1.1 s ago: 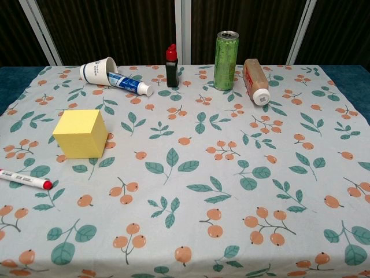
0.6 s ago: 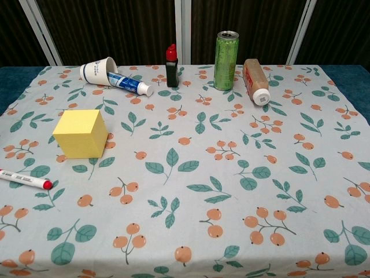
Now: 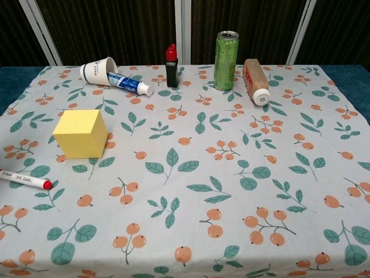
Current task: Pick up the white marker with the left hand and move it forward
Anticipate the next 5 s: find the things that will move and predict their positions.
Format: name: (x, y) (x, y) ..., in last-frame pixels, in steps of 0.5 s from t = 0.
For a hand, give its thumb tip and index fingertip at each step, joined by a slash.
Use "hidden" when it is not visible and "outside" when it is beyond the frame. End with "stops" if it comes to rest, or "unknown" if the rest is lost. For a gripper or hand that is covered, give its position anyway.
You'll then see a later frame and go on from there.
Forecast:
white marker with red cap: (16, 178) (16, 178) (16, 178) (16, 178) (16, 178) (20, 174) (9, 157) (7, 144) (35, 138) (75, 129) (88, 123)
yellow cube: (81, 134) (81, 134) (81, 134) (81, 134) (81, 134) (81, 134) (81, 134) (81, 134) (93, 133) (126, 130) (138, 129)
left robot hand: outside (1, 181)/(17, 151) (6, 185)/(23, 163) (7, 183)/(18, 168) (7, 182)/(15, 171) (8, 179)/(13, 168) outside (1, 148)/(4, 137) (26, 143)/(29, 132) (67, 135)/(71, 125) (80, 129)/(83, 119)

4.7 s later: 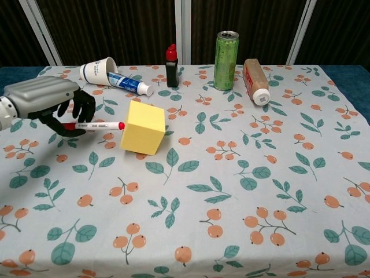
white marker with red cap: (91, 126) (86, 121) (73, 131) (93, 130) (116, 128) (140, 124) (157, 119) (153, 117) (117, 123) stops
yellow cube: (143, 128) (134, 130) (132, 131) (144, 130) (163, 128) (189, 125) (207, 123) (215, 122) stops
left robot hand: (84, 131)/(87, 122) (77, 128)/(80, 117) (64, 137)/(68, 126) (83, 134)/(88, 124) (105, 132)/(110, 123) (129, 128)/(135, 119) (147, 123)/(152, 114) (143, 122)/(147, 112) (98, 125)/(108, 109) (84, 123)/(103, 97) outside

